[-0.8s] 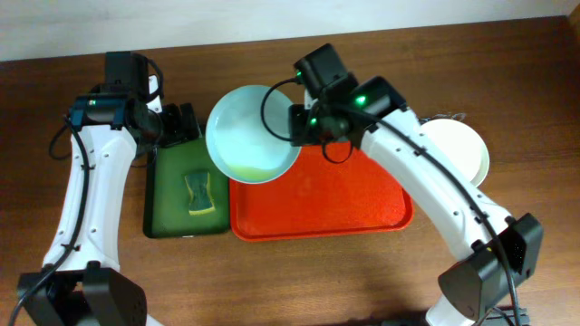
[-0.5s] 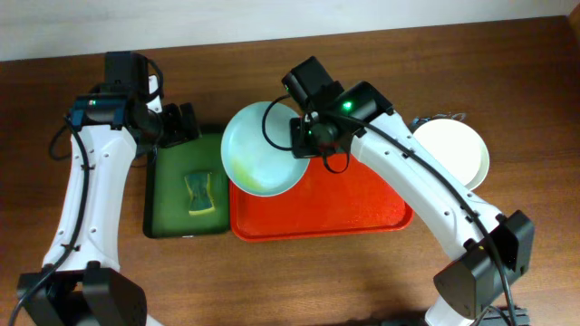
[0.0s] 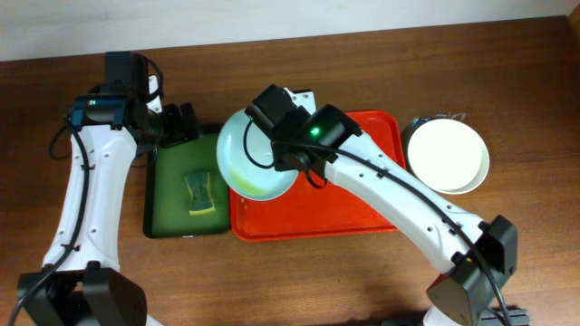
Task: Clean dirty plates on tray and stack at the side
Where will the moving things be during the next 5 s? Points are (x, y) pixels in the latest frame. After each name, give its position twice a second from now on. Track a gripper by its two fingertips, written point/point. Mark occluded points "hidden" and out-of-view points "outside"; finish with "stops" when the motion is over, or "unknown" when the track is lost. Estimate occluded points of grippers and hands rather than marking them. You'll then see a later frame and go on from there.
light blue plate: (258, 154) (268, 143) (277, 132) (395, 121) (434, 145) (449, 155) stops
robot's left gripper: (151, 146)/(198, 133) (50, 168)/(89, 130) stops
robot's right gripper: (297, 147)/(297, 147) (241, 124)/(242, 124) (234, 116)/(234, 116) (433, 129)/(433, 129) (491, 177)/(502, 187) (408, 155)/(445, 171) (403, 155)/(440, 170) (359, 182)/(409, 159) (427, 300)/(502, 261) (379, 199)/(439, 172) (377, 204)/(423, 186)

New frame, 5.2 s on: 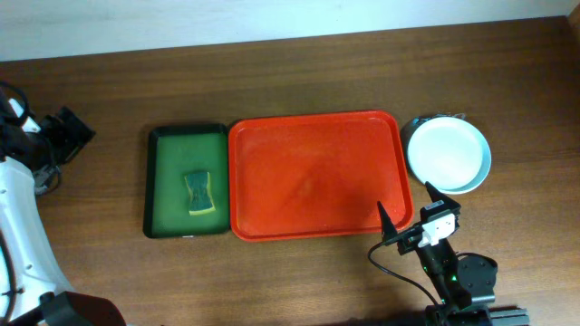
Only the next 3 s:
robot's left gripper: (49, 168)/(88, 131) (48, 168)/(87, 130) outside/(62, 203) (62, 228)/(131, 240) (130, 214)/(176, 210) (130, 222)/(182, 218) (130, 222)/(182, 218)

